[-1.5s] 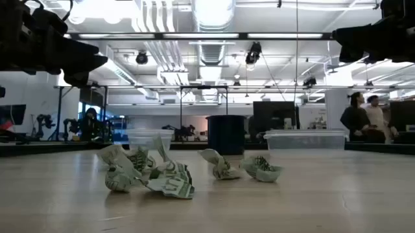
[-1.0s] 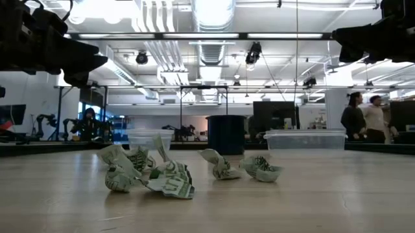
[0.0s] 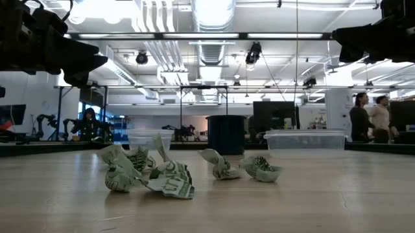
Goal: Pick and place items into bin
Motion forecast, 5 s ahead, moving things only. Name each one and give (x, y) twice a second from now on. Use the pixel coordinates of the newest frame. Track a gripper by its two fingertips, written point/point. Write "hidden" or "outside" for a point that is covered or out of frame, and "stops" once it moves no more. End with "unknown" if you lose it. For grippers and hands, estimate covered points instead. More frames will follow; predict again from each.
robot's left gripper: (105, 67)/(98, 60) (105, 67)/(98, 60) (105, 67)/(98, 60) (95, 17)/(82, 4) outside outside outside outside (141, 55)/(131, 44) (144, 52)/(136, 46) (127, 104)/(119, 108)
robot's right gripper: (335, 34)/(333, 34) (335, 34)/(333, 34) (339, 16)/(337, 17) outside outside (329, 15)/(327, 18) (329, 25)/(326, 27) (330, 16)/(327, 18) (328, 31)/(326, 33) (327, 33)/(324, 35) (323, 33)/(321, 34)

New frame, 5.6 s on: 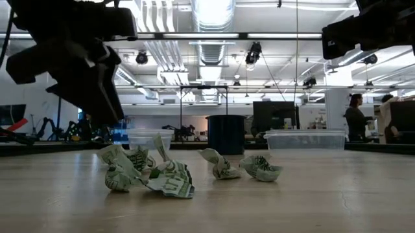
crumpled green-printed paper: (113, 156) (113, 156) (113, 156) (111, 156) (107, 155) (114, 127) (137, 87) (144, 102) (148, 114) (149, 133) (148, 145)
robot's left gripper: (120, 118)/(114, 125) (120, 132)/(115, 139) (119, 143)/(114, 152) (116, 149)/(113, 155) (115, 151)/(115, 152) (123, 119)/(123, 119) (143, 80)/(143, 80) (149, 97)/(149, 97) (152, 109)/(152, 109) stops
robot's right gripper: (326, 29)/(323, 31) (330, 26)/(327, 28) (331, 25)/(328, 27) (331, 25)/(328, 27) (331, 25)/(328, 27) (331, 25)/(328, 27) (331, 24)/(328, 26) (331, 25)/(328, 26) (331, 25)/(328, 27) (331, 26)/(328, 28) (338, 23)/(334, 25)

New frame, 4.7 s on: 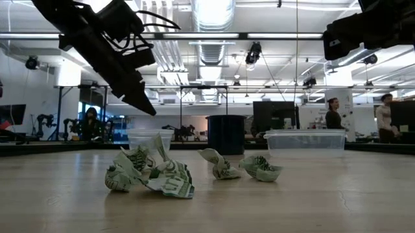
crumpled green-printed paper: (261, 169) (261, 169) (261, 169) (261, 169) (261, 169) (257, 169) (258, 168) (272, 130) (286, 103) (298, 100) (307, 119)
robot's left gripper: (152, 110)/(153, 112) (153, 104)/(153, 105) (150, 90)/(149, 91) (148, 89)/(147, 90) (147, 88)/(146, 89) (148, 87)/(147, 87) (148, 87)/(147, 88) (148, 87)/(147, 87) (149, 86)/(148, 86) stops
robot's right gripper: (331, 26)/(328, 28) (345, 10)/(340, 13) (297, 63)/(293, 64) (273, 98)/(265, 99) (263, 135)/(249, 133) (256, 170)/(245, 164) (255, 169)/(252, 167) (263, 124)/(263, 124) (294, 99)/(294, 99) (295, 100)/(295, 100) (301, 121)/(301, 121)

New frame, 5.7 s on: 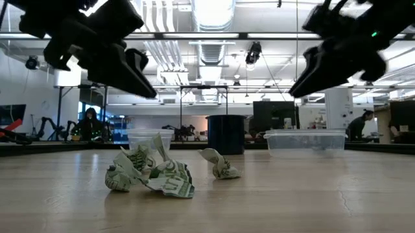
crumpled green-printed paper: (145, 162) (145, 162) (145, 162) (145, 162) (145, 162) (145, 162) (145, 162) (145, 162) (147, 157) (149, 158) (150, 148)
robot's left gripper: (153, 95)/(149, 95) (145, 124)/(140, 125) (139, 131)/(133, 132) (132, 139)/(125, 140) (139, 135)/(133, 136) (139, 139)/(133, 140) (146, 130)/(133, 133) (147, 143)/(130, 149) (150, 150)/(135, 158) (150, 154)/(141, 159) (151, 149)/(151, 149)
robot's right gripper: (293, 96)/(290, 94) (312, 85)/(308, 84) (312, 85)/(308, 84) (310, 82)/(306, 81) (307, 74)/(303, 74) stops

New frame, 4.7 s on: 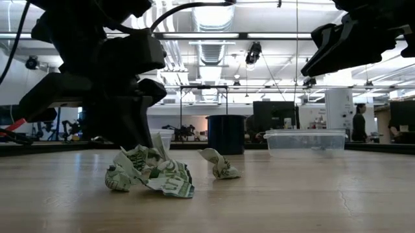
crumpled green-printed paper: (149, 158) (150, 141) (151, 125) (148, 121) (144, 136) (145, 144) stops
robot's left gripper: (148, 155)/(145, 156) (158, 126)/(157, 127) (156, 95)/(156, 95) (149, 125)/(149, 125) (153, 119)/(152, 121) (150, 75)/(149, 76) (142, 53)/(141, 54) stops
robot's right gripper: (307, 75)/(303, 75) (307, 75)/(303, 75) (307, 75)/(303, 75) (308, 76)/(303, 76) (307, 76)/(303, 76) (287, 47)/(281, 49) (235, 102)/(229, 99) (220, 144)/(213, 137) (229, 152)/(215, 137) (217, 157)/(207, 142) (218, 174)/(209, 159)

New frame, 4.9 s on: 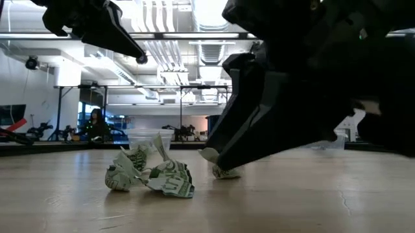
crumpled green-printed paper: (220, 164) (215, 159) (217, 153) (248, 141) (278, 129) (302, 119) (296, 135) (293, 145) stops
robot's left gripper: (141, 54)/(140, 54) (141, 54)/(140, 55) (141, 54)/(140, 55) (141, 54)/(140, 55) (141, 56)/(140, 56) (140, 57)/(139, 58) (140, 57)/(139, 58) (148, 53)/(146, 53) (157, 63)/(154, 64) (165, 92)/(159, 95) (161, 115)/(154, 119)
robot's right gripper: (217, 166)/(208, 151) (209, 161)/(206, 153) (207, 146)/(207, 146) (257, 90)/(257, 90) (288, 99)/(288, 99) (299, 117)/(299, 117) (298, 117)/(298, 114) (290, 81)/(290, 80) (310, 65)/(309, 64) (316, 66)/(314, 65) (316, 66)/(314, 64)

